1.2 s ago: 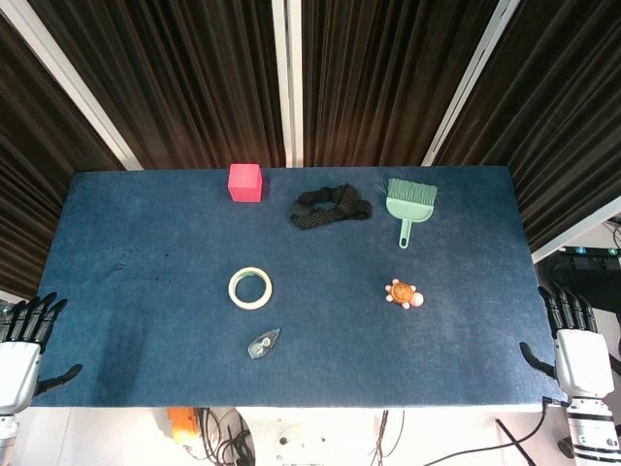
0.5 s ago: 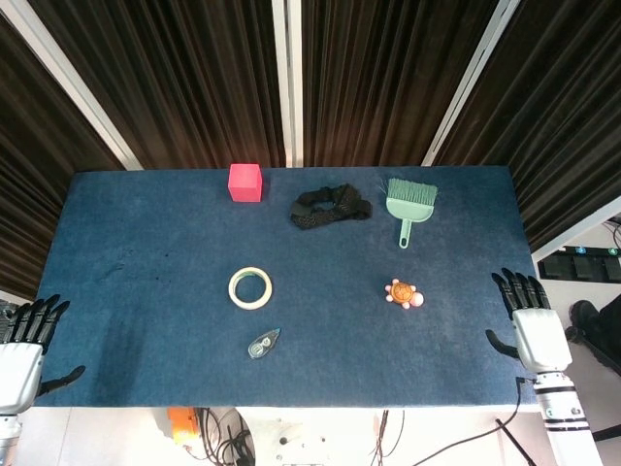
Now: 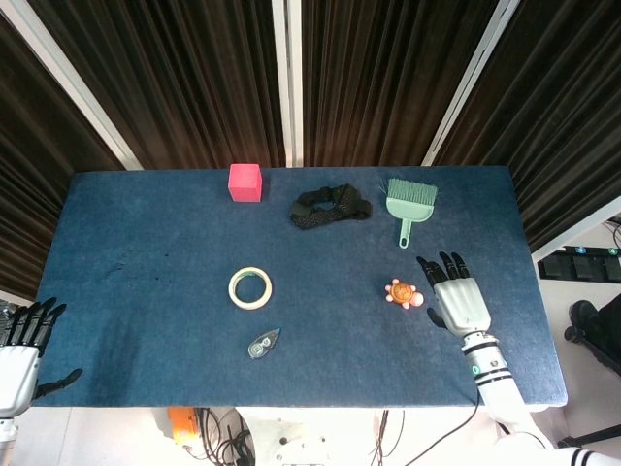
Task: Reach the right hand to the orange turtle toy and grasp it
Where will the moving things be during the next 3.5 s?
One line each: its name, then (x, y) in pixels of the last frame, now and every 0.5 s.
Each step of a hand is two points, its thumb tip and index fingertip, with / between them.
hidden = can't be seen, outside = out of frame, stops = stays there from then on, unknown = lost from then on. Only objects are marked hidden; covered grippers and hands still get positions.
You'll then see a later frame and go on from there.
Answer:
right robot hand: (428, 309)/(417, 257) (410, 306)/(400, 264) (405, 304)/(399, 275) (401, 299)/(396, 275) (402, 301)/(397, 276) (404, 304)/(399, 280) (408, 304)/(399, 270) (412, 306)/(400, 258)

